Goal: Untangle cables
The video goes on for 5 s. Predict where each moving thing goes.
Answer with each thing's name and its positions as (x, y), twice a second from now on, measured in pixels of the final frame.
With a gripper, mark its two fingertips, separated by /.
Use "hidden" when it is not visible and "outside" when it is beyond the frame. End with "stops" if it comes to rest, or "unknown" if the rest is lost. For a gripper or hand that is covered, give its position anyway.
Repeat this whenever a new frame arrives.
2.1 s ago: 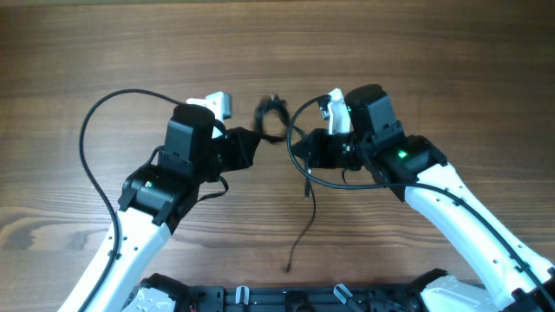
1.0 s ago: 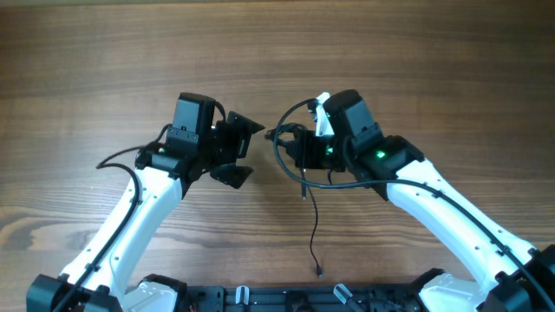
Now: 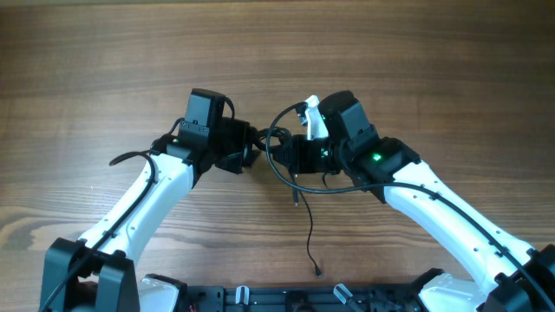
tangled black cables: (286, 151) (283, 140) (289, 148) (296, 156) (288, 153) (272, 143) (267, 139) (268, 136) (270, 132) (271, 126) (279, 121)
robot's left gripper: (260, 149)/(262, 137) (261, 123)/(262, 122) (283, 135)/(284, 135) (298, 139)/(298, 139) (276, 126)/(276, 125) (258, 117)/(258, 116) (258, 117)/(258, 116) (257, 116)/(257, 115) (258, 117)/(258, 116) (261, 118)/(261, 117) (266, 103)/(266, 102)
robot's right gripper: (275, 156)/(275, 156) (281, 167)/(281, 167) (288, 161)/(288, 161) (292, 152)/(294, 152) (278, 140)/(304, 142) (314, 128)/(347, 138) (297, 133)/(321, 144) (287, 129)/(310, 144) (284, 128)/(307, 146) (282, 122)/(305, 141) (293, 149)/(322, 167)

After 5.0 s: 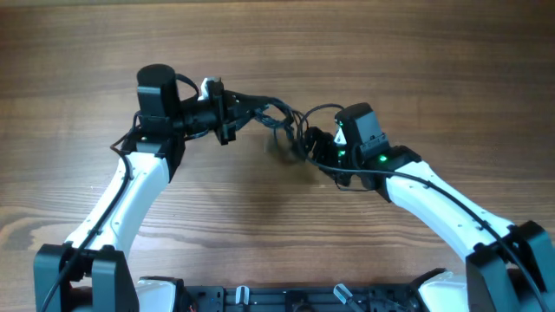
tangled black cables: (279, 121) (267, 115) (276, 137) (305, 161) (312, 153) (318, 144) (319, 136) (308, 139) (287, 130) (282, 128) (269, 129)
robot's left gripper: (266, 103)/(266, 102) (242, 96)/(242, 95) (248, 112)/(248, 112) (297, 146)/(298, 147) (291, 139)/(291, 139) (271, 133)/(285, 124) (288, 142)/(301, 115) (281, 127)/(281, 127) (253, 113)/(253, 113) (256, 107)/(256, 107) (235, 100)/(235, 100)
robot's right gripper: (293, 149)/(322, 167) (326, 143)/(357, 159) (329, 141)/(356, 139) (303, 144)/(315, 128) (298, 150)/(298, 149) (320, 119)/(321, 120) (317, 117)/(318, 118) (308, 122)/(311, 124) (297, 137)/(326, 140) (277, 146)/(291, 137) (281, 154)/(281, 154)

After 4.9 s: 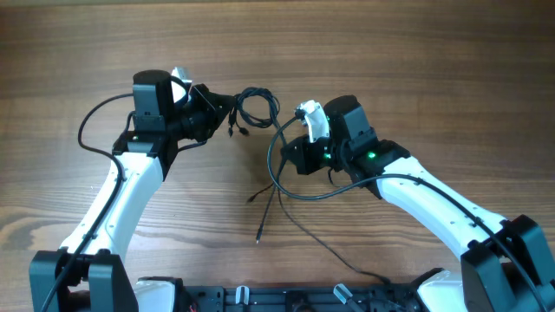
tangled black cables: (267, 127) (276, 137) (284, 128) (290, 144) (286, 139) (285, 141) (284, 142) (287, 146) (287, 146) (287, 143) (285, 135)
robot's left gripper: (234, 100)/(234, 100) (258, 107)/(258, 107) (275, 116)/(275, 116) (241, 128)/(268, 113) (247, 137)/(266, 108) (258, 141)/(270, 119) (275, 130)/(282, 120) (281, 142)/(300, 121) (286, 135)/(296, 119) (292, 129)/(293, 128) (272, 115)/(272, 114)
robot's right gripper: (282, 152)/(282, 152) (272, 149)/(273, 149) (294, 122)/(295, 122) (297, 134)/(297, 134) (287, 133)/(287, 133) (284, 138)/(284, 138) (284, 138)/(284, 138) (284, 138)/(284, 138) (284, 137)/(284, 137) (283, 135)/(283, 135) (303, 154)/(303, 154)

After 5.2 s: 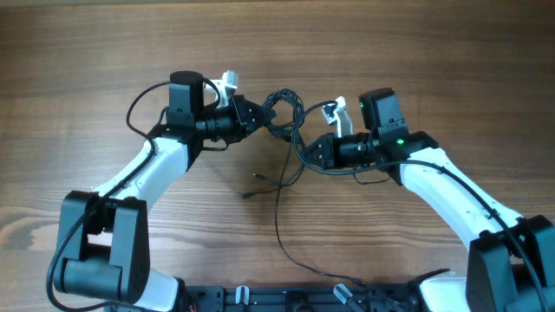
tangled black cables: (284, 132) (284, 127) (273, 111) (268, 115) (269, 120) (277, 126) (285, 132) (292, 135) (294, 141) (291, 150) (284, 159)
robot's left gripper: (273, 115)/(274, 114) (271, 112)/(271, 111) (254, 97)/(254, 96) (240, 92)/(241, 92) (267, 107)/(268, 107) (281, 112)/(282, 112) (284, 117)/(285, 117) (289, 118)/(289, 118) (286, 125)/(287, 126) (284, 129)/(284, 130) (276, 147)/(276, 147)
robot's right gripper: (300, 156)/(300, 156) (280, 136)/(298, 135) (260, 138)/(291, 125) (277, 134)/(277, 134) (273, 156)/(273, 156) (305, 125)/(305, 125) (288, 142)/(289, 142) (292, 144)/(292, 144) (282, 136)/(311, 137) (289, 117)/(320, 125) (312, 128)/(347, 126)

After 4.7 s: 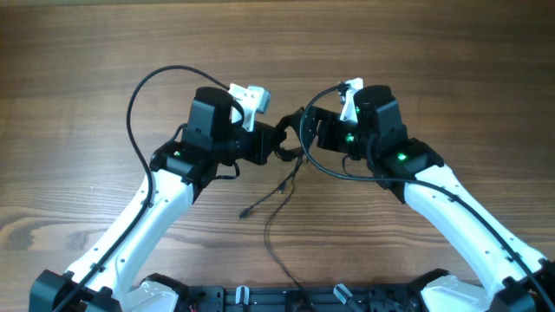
tangled black cables: (291, 153) (279, 163) (277, 165) (267, 159) (265, 158) (258, 155) (256, 154) (254, 154) (263, 158) (258, 156) (255, 154)
robot's left gripper: (283, 135)/(284, 136) (267, 145)/(267, 146) (267, 147)/(268, 148) (257, 141)/(257, 141) (256, 140)/(256, 141) (242, 135)/(242, 135) (242, 136)/(242, 136) (242, 134)/(242, 135) (260, 143)/(260, 144) (244, 135)/(244, 136) (245, 137)/(245, 137)
robot's right gripper: (293, 120)/(325, 127) (308, 129)/(337, 122) (295, 140)/(319, 126) (289, 152)/(310, 135) (285, 150)/(305, 134) (302, 131)/(322, 120) (264, 149)/(278, 133) (261, 147)/(272, 130) (257, 140)/(271, 130) (268, 130)/(295, 130) (300, 112)/(332, 120)

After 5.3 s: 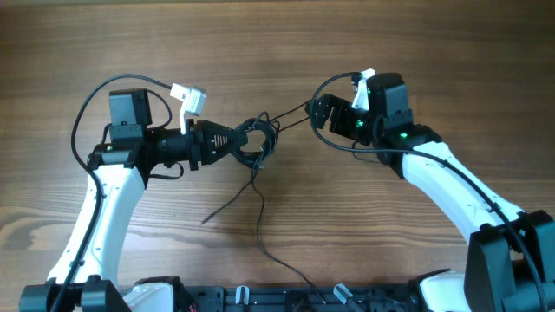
tangled black cables: (258, 153) (256, 151) (255, 149) (254, 147) (254, 146) (260, 150) (253, 145) (245, 140) stops
robot's left gripper: (245, 137)/(245, 138) (245, 139)/(245, 139) (244, 136)/(244, 136) (244, 137)/(244, 137) (244, 137)/(244, 138) (258, 145)/(258, 145) (232, 130)/(232, 130) stops
robot's right gripper: (310, 107)/(340, 117) (335, 109)/(365, 121) (293, 133)/(305, 124) (270, 139)/(282, 126) (268, 121)/(284, 111) (269, 109)/(290, 102) (282, 127)/(297, 113) (279, 132)/(278, 107) (294, 119)/(289, 85) (282, 97)/(286, 69) (261, 116)/(272, 80)

